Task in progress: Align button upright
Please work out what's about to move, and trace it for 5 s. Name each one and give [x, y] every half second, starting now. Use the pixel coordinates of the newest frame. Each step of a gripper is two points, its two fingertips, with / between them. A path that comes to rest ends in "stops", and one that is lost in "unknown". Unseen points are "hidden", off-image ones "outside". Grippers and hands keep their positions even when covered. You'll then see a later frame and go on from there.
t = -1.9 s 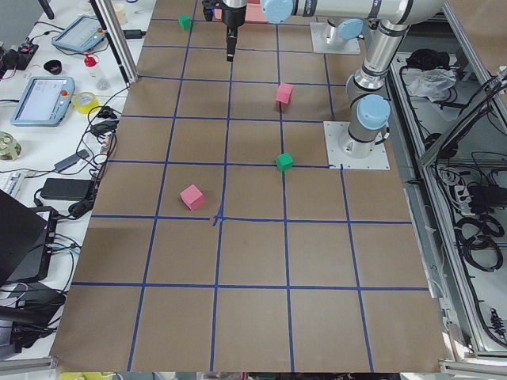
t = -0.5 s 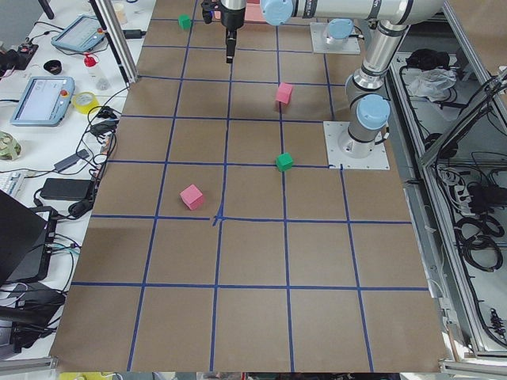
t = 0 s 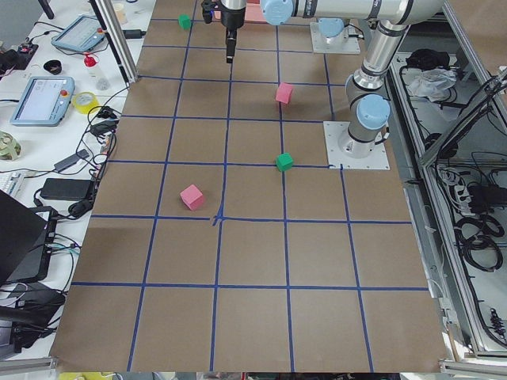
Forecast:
robot's right gripper: outside outside outside outside [237, 1]/outside [235, 3]/outside [235, 4]/outside [236, 5]/outside [238, 6]/outside [239, 7]/outside [239, 7]/[239, 2]

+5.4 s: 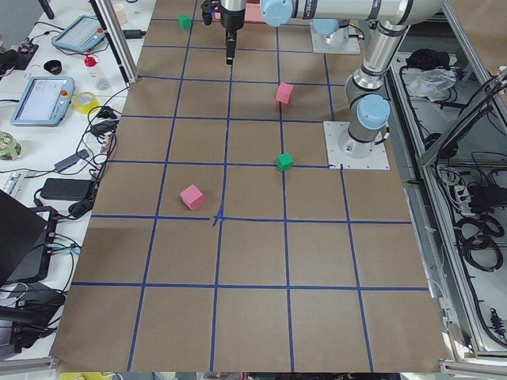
robot's right gripper: [239, 5]/[239, 1] [237, 0]/outside outside outside [221, 8]/[222, 4] [220, 44]/[222, 39] [224, 72]/[225, 67] [225, 80]/[225, 75] stops

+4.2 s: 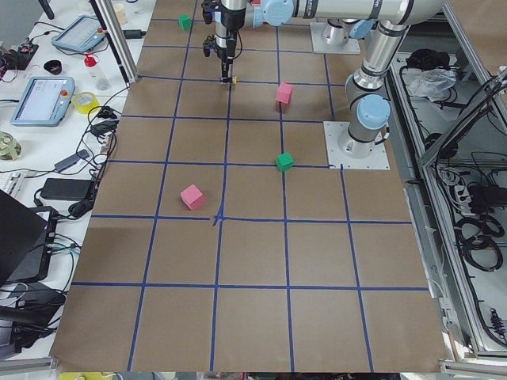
robot's right gripper: [225, 81]/[226, 76] [226, 82]/[226, 77] [226, 82]/[227, 77] [228, 82]/[228, 77] [227, 80]/[228, 71] [226, 60]/[226, 49] [234, 5]/outside outside stops

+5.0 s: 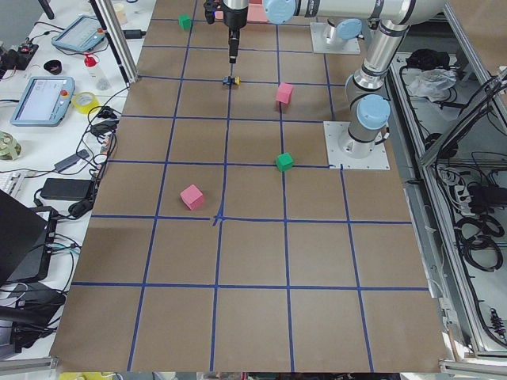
robot's left gripper: [233, 64]/[233, 49] [235, 66]/[235, 51] [235, 68]/[235, 53] [234, 68]/[235, 52] [234, 67]/[235, 51] [230, 66]/[230, 51] [222, 67]/[222, 51] [219, 68]/[219, 53] [224, 75]/[224, 62] [230, 81]/[230, 68] [233, 85]/[233, 72]

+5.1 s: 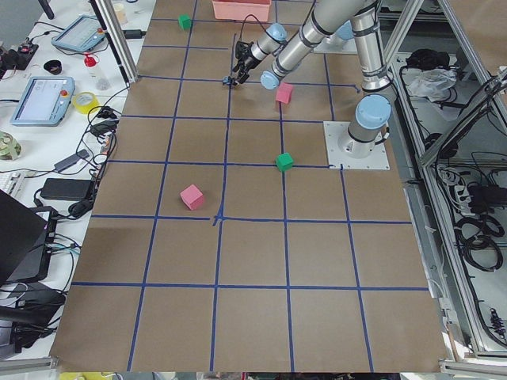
yellow-capped push button: [231, 81] [231, 81] [231, 81] [228, 79] [219, 74] [210, 69] [214, 72] [218, 75] stops
robot's left gripper: [234, 85]/[234, 73] [236, 87]/[236, 75] [235, 88]/[235, 78] [232, 84]/[233, 79] [219, 77]/[219, 72] [215, 73]/[213, 67] [220, 66]/[215, 62] [223, 66]/[216, 63] [229, 72]/[222, 69] [230, 76]/[221, 73] [226, 70]/[209, 61]

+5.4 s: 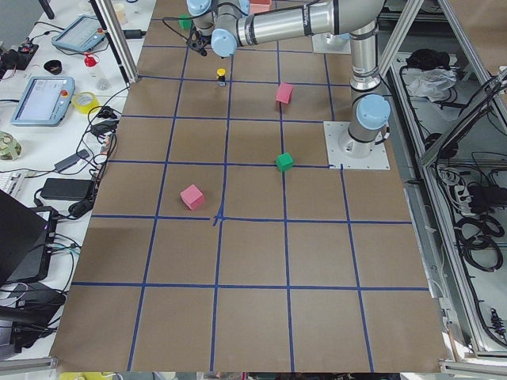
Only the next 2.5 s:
robot's left gripper: [224, 57]/[207, 46] [230, 43]/[217, 26] [223, 57]/[221, 40] [220, 61]/[223, 46] [219, 58]/[222, 43] [221, 56]/[224, 41]

